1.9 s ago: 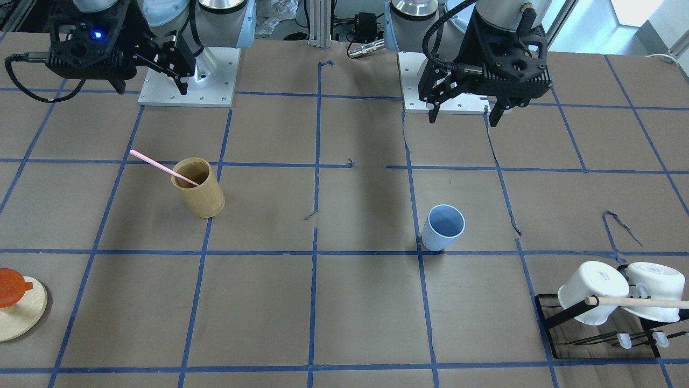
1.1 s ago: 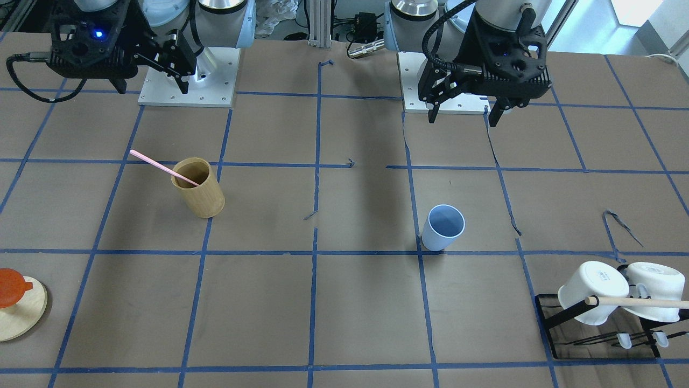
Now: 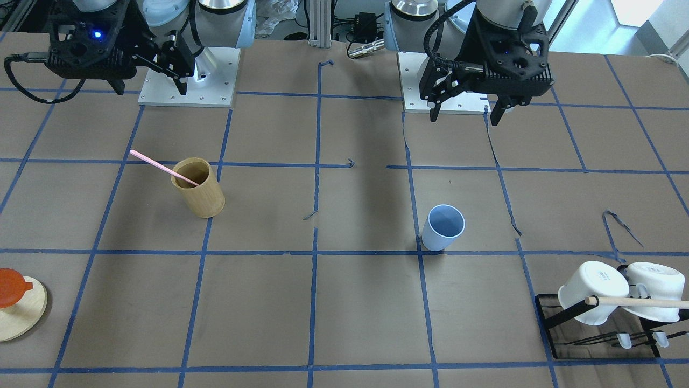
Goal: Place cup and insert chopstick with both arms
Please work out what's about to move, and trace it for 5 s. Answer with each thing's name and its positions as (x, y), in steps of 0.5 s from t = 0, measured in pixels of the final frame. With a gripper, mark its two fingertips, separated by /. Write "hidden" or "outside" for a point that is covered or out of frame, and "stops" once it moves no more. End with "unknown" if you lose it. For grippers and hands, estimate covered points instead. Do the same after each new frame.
light blue cup: (442, 227) (442, 227) (442, 227) (442, 227) (442, 227) (441, 228) (440, 228) (426, 228) (411, 228) (395, 228) (344, 240)
robot's left gripper: (490, 123)/(435, 120) (490, 123)/(434, 120) (489, 123)/(434, 120) (487, 144)/(433, 141) (466, 189)/(418, 186) (454, 216)/(412, 210) (448, 218)/(413, 213) (432, 219)/(427, 218) (431, 221)/(429, 221) (391, 225)/(389, 226) (327, 242)/(326, 244)
robot's right gripper: (183, 92)/(126, 91) (184, 92)/(126, 92) (183, 93)/(125, 92) (183, 93)/(125, 92) (182, 93)/(124, 92) (180, 94)/(123, 93) (176, 102)/(118, 100) (152, 120)/(95, 113) (147, 151)/(96, 139) (137, 161)/(93, 145) (136, 164)/(96, 146)

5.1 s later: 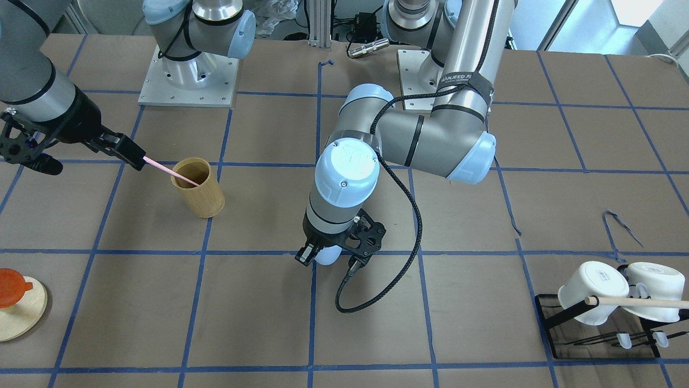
light blue cup: (327, 244) (314, 252) (311, 254) stops
pink chopstick: (168, 170) (168, 170) (169, 171) (171, 171) (169, 169) (167, 166) (163, 165) (160, 166) (156, 167) (152, 162) (148, 155)
bamboo holder cup: (198, 188) (198, 188) (198, 188) (198, 188) (197, 182) (194, 175) (192, 170) (191, 168) (189, 165) (189, 162) (190, 159)
robot's left gripper: (316, 247)/(315, 249) (302, 258)/(301, 260) (302, 258)/(299, 263) (317, 251)/(294, 275) (357, 221)/(313, 233) (408, 166)/(357, 159) (470, 151)/(416, 143) (492, 141)/(438, 136) stops
robot's right gripper: (140, 165)/(100, 149) (156, 168)/(118, 153) (158, 167)/(123, 153) (154, 166)/(133, 157) (150, 166)/(133, 159) (146, 165)/(137, 161) (140, 168)/(136, 166) (136, 170)/(132, 168) (133, 172)/(129, 171) (122, 169)/(118, 167) (108, 154)/(104, 153)

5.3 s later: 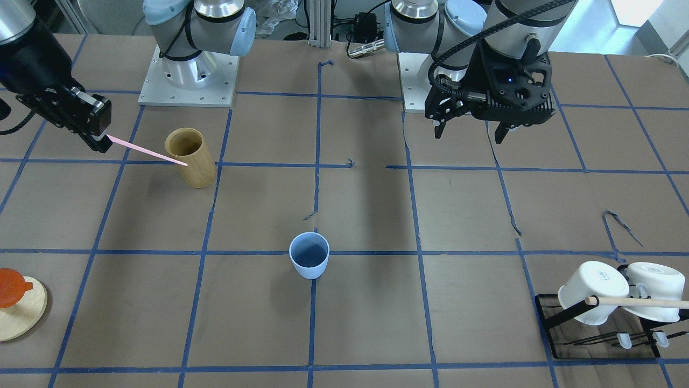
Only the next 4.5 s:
pink chopstick: (145, 151) (191, 190) (243, 212) (288, 230) (302, 241) (311, 253) (315, 265) stops
robot's right gripper: (108, 150)/(103, 149) (158, 179)/(151, 178) (254, 207)/(247, 207) (291, 216)/(285, 216) (306, 222)/(301, 223) (317, 219)/(291, 222) (298, 187)/(237, 189) (207, 142)/(150, 134) (183, 131)/(128, 120) (180, 130)/(124, 119)

